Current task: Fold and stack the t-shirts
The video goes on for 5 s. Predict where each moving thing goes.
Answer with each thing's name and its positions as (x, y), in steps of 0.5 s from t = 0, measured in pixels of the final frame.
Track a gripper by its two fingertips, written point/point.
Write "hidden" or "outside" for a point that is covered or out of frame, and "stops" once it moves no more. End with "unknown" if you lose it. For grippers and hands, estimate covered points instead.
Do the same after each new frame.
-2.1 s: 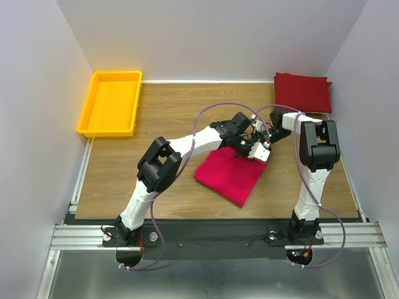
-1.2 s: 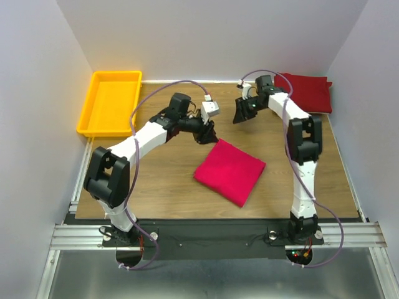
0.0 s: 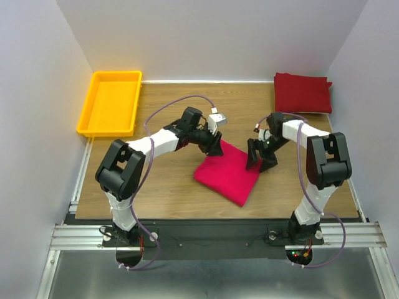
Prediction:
bright pink folded t-shirt: (229, 172) (225, 159) (224, 158) (222, 154) (220, 149) stops
robot's left gripper: (219, 149)/(223, 154) (203, 143)/(206, 145) (205, 128)/(208, 129) (212, 138)/(214, 138) (211, 128)/(214, 129) (209, 148)/(211, 148) (219, 159)/(221, 161) (205, 166)/(206, 166) (213, 134)/(218, 143) (236, 170)/(236, 182) (240, 170)/(240, 171)
robot's right gripper: (246, 169)/(259, 171) (240, 143)/(251, 144) (235, 125)/(239, 126) (230, 134)/(232, 135) (228, 127)/(229, 127) (226, 150)/(227, 151) (219, 157)/(221, 158) (229, 171)/(231, 172) (254, 151)/(261, 154) (265, 150)/(274, 159) (261, 159)/(269, 170)

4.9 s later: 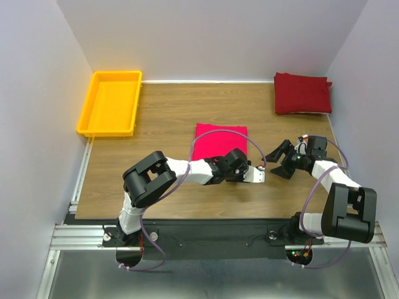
bright pink folded t-shirt: (220, 148) (220, 148) (222, 148) (224, 148) (227, 148) (235, 139) (256, 110) (272, 87) (278, 83) (289, 80) (295, 85)
robot's left gripper: (239, 167)/(239, 174) (241, 167)/(241, 167) (244, 161)/(244, 161) (246, 159)/(246, 159) (246, 157)/(246, 157) (231, 144)/(233, 151) (211, 141)/(215, 150) (206, 141)/(211, 150) stops
robot's right gripper: (262, 159)/(270, 170) (249, 157)/(257, 167) (242, 154)/(248, 164) (242, 145)/(246, 152) (242, 138)/(243, 141) (244, 120)/(244, 120) (263, 90)/(263, 90) (272, 70)/(272, 70) (282, 63)/(282, 63) (295, 62)/(295, 62) (308, 69)/(308, 69)

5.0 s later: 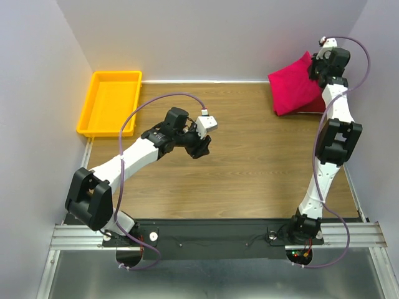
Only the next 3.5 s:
bright pink folded t-shirt: (295, 85) (299, 89) stops
robot's left gripper: (205, 144)/(209, 153) (204, 146)/(209, 154) (199, 145)/(205, 154) (191, 134)/(199, 146) (190, 131)/(197, 142) (189, 132)/(197, 143) (177, 127)/(188, 136) (164, 121)/(178, 131)
robot's right gripper: (310, 69)/(310, 69) (317, 77)/(317, 77) (317, 81)/(329, 81) (314, 62)/(333, 62) (302, 70)/(315, 75) (302, 75)/(314, 80) (307, 66)/(321, 70) (305, 79)/(324, 77)

